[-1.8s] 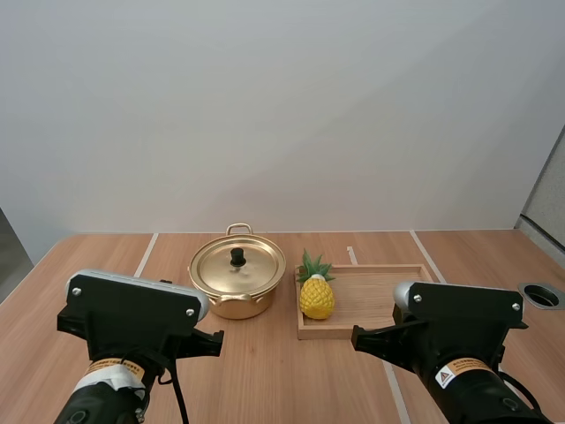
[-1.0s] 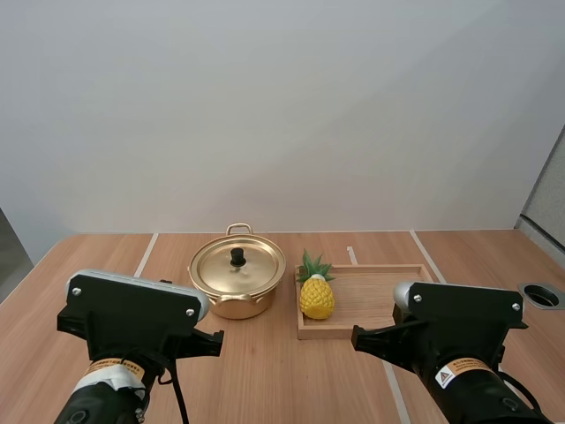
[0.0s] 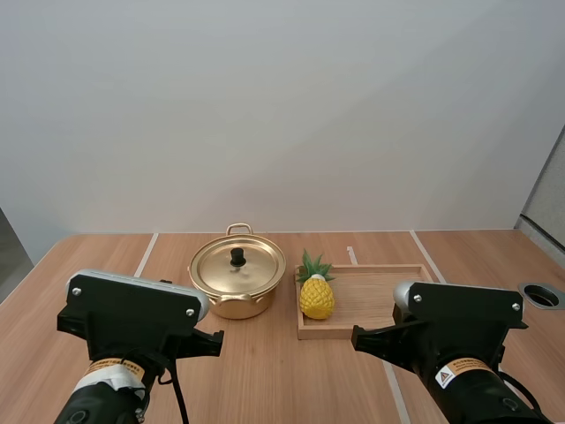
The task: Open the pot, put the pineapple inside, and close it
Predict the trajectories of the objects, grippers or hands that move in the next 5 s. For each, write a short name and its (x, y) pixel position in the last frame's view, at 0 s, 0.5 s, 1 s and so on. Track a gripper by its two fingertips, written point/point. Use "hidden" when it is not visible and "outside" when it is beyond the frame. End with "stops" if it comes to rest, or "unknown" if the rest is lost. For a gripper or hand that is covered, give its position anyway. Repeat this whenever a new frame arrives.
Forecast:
left gripper: (161, 282)/(169, 283) (161, 282)/(169, 283) (161, 282)/(169, 283) (160, 276)/(169, 277) (119, 185)/(129, 186) outside outside outside outside (161, 50)/(171, 52) (180, 88)/(190, 91)
right gripper: (410, 284)/(418, 284) (410, 284)/(418, 284) (410, 284)/(418, 284) (411, 278)/(420, 278) (453, 183)/(463, 183) outside outside outside outside (429, 37)/(440, 35) (421, 53)/(432, 52)

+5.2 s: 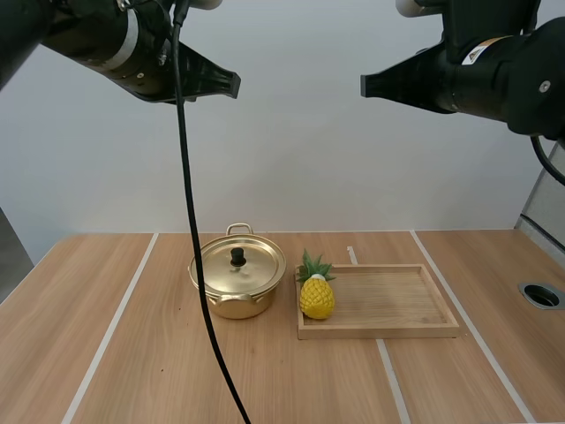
left gripper: (183, 95)/(192, 98) (168, 113)/(207, 122) (170, 126)/(210, 134) (181, 172)/(224, 181) (192, 214)/(236, 222) (201, 234)/(241, 241) (209, 250)/(247, 256) (216, 254)/(253, 260) (224, 250)/(261, 258) (222, 253)/(258, 261) (220, 255)/(257, 263)
right gripper: (419, 56)/(430, 55) (418, 57)/(429, 56) (418, 60)/(428, 59) (417, 65)/(428, 65) (417, 69)/(427, 68) (415, 73)/(426, 72) (414, 77)/(425, 76) (414, 79)/(424, 78) (412, 83)/(423, 82) (411, 87)/(421, 87) (411, 87)/(421, 87)

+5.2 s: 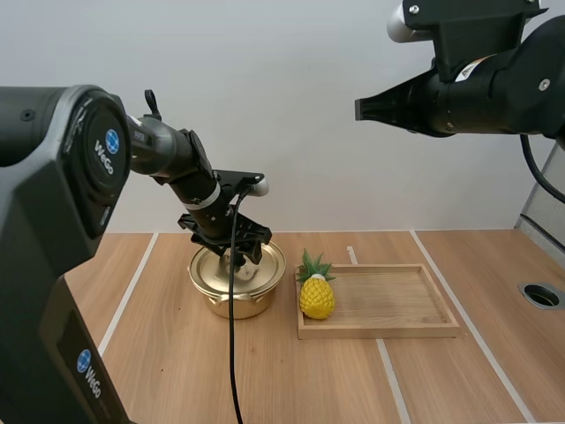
gold pot lid with black knob: (237, 264) (237, 264) (237, 264) (231, 211) (221, 107) (201, 18) (196, 0) stops
left gripper: (220, 255)/(257, 263) (218, 259)/(254, 266) (232, 262)/(243, 265) (227, 207)/(237, 210) (214, 103)/(226, 105) outside outside outside outside outside outside
right gripper: (411, 87)/(421, 87) (411, 87)/(421, 87) (411, 87)/(421, 87) (410, 90)/(421, 89) (410, 93)/(420, 92) (409, 95)/(420, 94) (398, 106)/(409, 106) (380, 132)/(390, 131) (355, 169)/(373, 167) (328, 210)/(366, 206) (320, 225)/(364, 220)

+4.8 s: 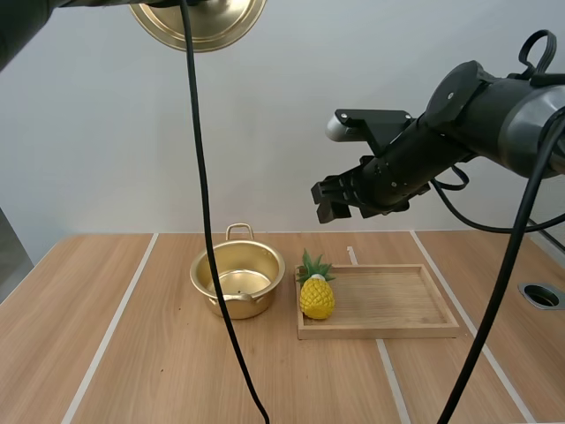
toy pineapple: (316, 289) (316, 289) (316, 289) (316, 289) (316, 289) (316, 289) (317, 288) (318, 288) (318, 277) (316, 238) (311, 207)
right gripper: (321, 223)/(365, 217) (317, 240)/(359, 237) (311, 268)/(350, 265) (307, 283)/(344, 279) (305, 297)/(342, 289) (304, 312)/(340, 299) (302, 312)/(339, 299) (301, 312)/(337, 299) (303, 302)/(338, 289) (308, 265)/(338, 250) (305, 238)/(334, 222)

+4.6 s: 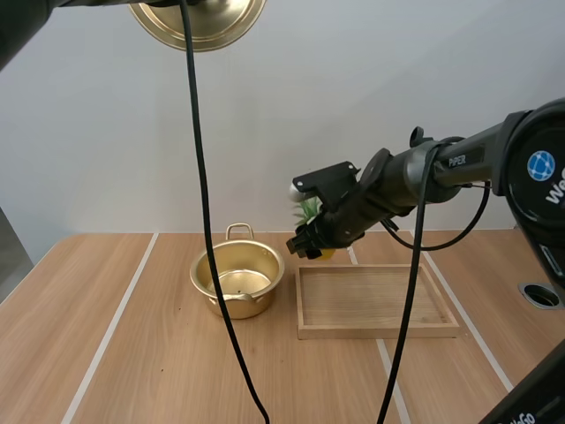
toy pineapple: (316, 231) (310, 201) (304, 172) (298, 143) (267, 174) (236, 206) (232, 225) (234, 242) (237, 257) (239, 265) (238, 269)
right gripper: (309, 258)/(338, 242) (304, 233)/(333, 217) (299, 207)/(328, 191) (294, 182)/(323, 166) (266, 210)/(292, 193) (238, 239)/(261, 221) (234, 257)/(256, 239) (236, 272)/(257, 254) (239, 286)/(259, 268) (241, 292)/(261, 275) (240, 295)/(260, 279)

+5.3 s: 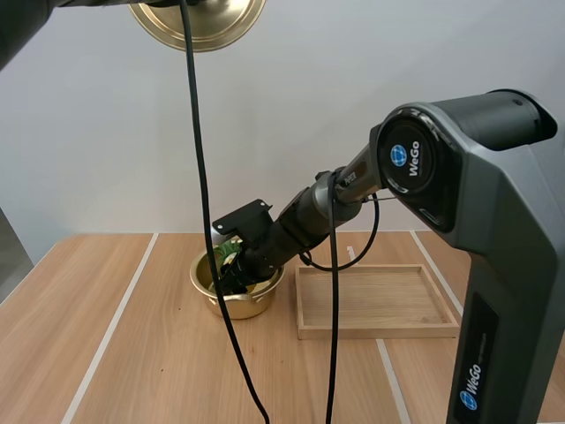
gold pot lid with black knob: (197, 0) (197, 0) (197, 0) (197, 0) (197, 0) (197, 0) (197, 0) (197, 0) (197, 0) (197, 0) (208, 20)
right gripper: (238, 295)/(259, 279) (238, 295)/(259, 279) (237, 296)/(261, 277) (237, 284)/(261, 263) (237, 261)/(262, 240) (237, 226)/(263, 206) (306, 130)/(342, 113) (372, 32)/(421, 19) (402, 14)/(454, 3) (407, 14)/(460, 3) (408, 11)/(461, 1)

